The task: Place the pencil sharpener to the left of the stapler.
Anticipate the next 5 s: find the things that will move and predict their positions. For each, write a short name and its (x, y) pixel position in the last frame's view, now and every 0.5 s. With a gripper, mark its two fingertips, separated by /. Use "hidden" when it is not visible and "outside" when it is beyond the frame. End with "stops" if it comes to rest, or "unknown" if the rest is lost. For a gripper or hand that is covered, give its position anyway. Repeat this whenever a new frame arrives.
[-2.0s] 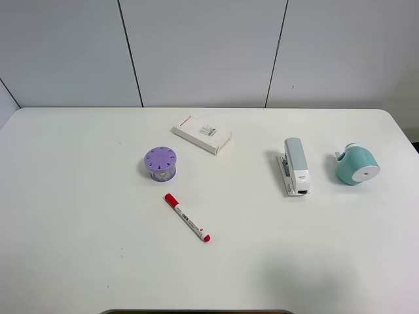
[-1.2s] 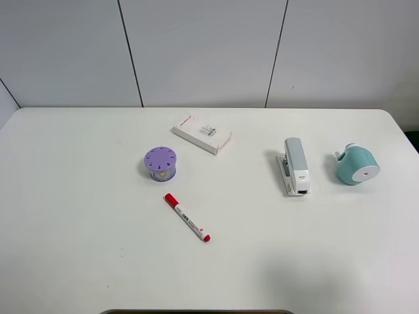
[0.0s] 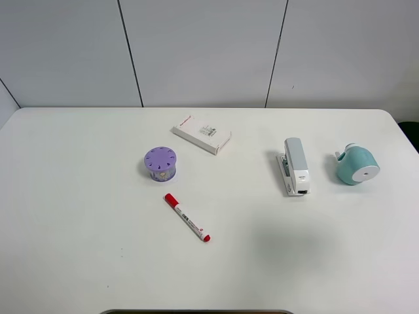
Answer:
black robot gripper: outside (416, 163)/(418, 164) (393, 158)/(418, 159) (381, 138)/(418, 140) (364, 147)/(408, 148) (348, 157)/(396, 158) (339, 168)/(383, 168) (335, 174)/(379, 173) (337, 174)/(377, 172) stops

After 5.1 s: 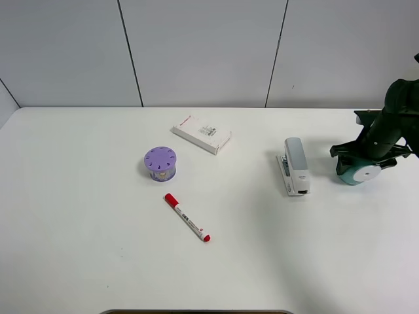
teal pencil sharpener: (358, 165) (365, 155) (357, 136) (335, 113) (305, 115) (270, 131) (252, 145) (248, 157) (247, 163) stops
black robot gripper: (340, 175)/(376, 170) (345, 165)/(383, 161) (336, 146)/(376, 142) (313, 123)/(355, 119) (283, 125)/(324, 120) (250, 139)/(288, 136) (233, 154)/(269, 150) (230, 165)/(263, 162) (229, 171)/(262, 168) stops

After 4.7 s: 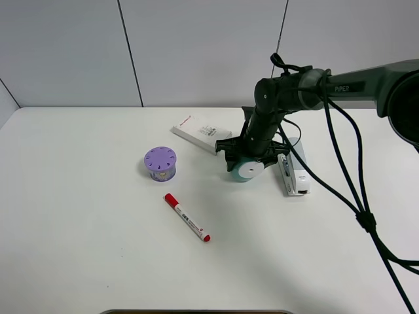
black robot gripper: (229, 171)/(262, 168) (226, 168)/(263, 167) (223, 165)/(264, 166) (227, 157)/(271, 158) (237, 125)/(286, 127) (262, 69)/(318, 73) outside outside outside outside outside

